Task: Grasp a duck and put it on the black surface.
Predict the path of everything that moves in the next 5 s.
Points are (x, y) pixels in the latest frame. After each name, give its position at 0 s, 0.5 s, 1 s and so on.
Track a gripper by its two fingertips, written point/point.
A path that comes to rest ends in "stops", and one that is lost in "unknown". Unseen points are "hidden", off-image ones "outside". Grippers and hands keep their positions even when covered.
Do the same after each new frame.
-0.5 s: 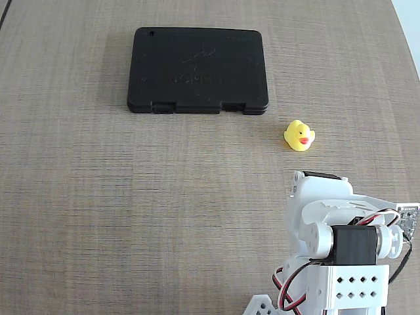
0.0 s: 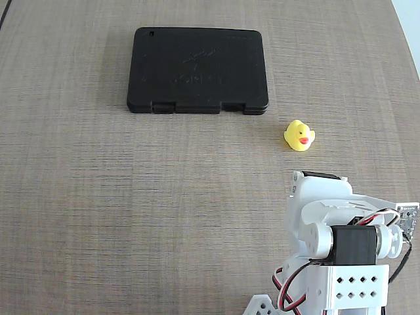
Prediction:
yellow rubber duck: (299, 135) (299, 135) (299, 135) (299, 135) (299, 135) (299, 135) (296, 131) (291, 125) (269, 110) (218, 81) (186, 64)
gripper: (293, 195)/(293, 195) (294, 193)/(294, 193) (299, 160)/(302, 146) (292, 147)/(299, 109) (290, 158)/(295, 127) (302, 156)/(309, 127) (301, 159)/(306, 138) (296, 153)/(297, 145) (272, 93)/(273, 84) (210, 72)/(208, 64) (200, 71)/(199, 64)

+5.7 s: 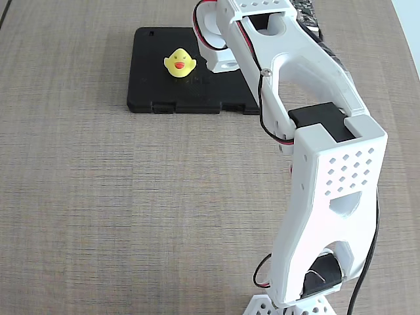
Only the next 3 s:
gripper: (217, 64)/(214, 34) (294, 53)/(296, 46) (317, 134)/(317, 134) (303, 164)/(303, 164) (298, 178)/(298, 178) (296, 186)/(296, 186) (296, 188)/(296, 188)

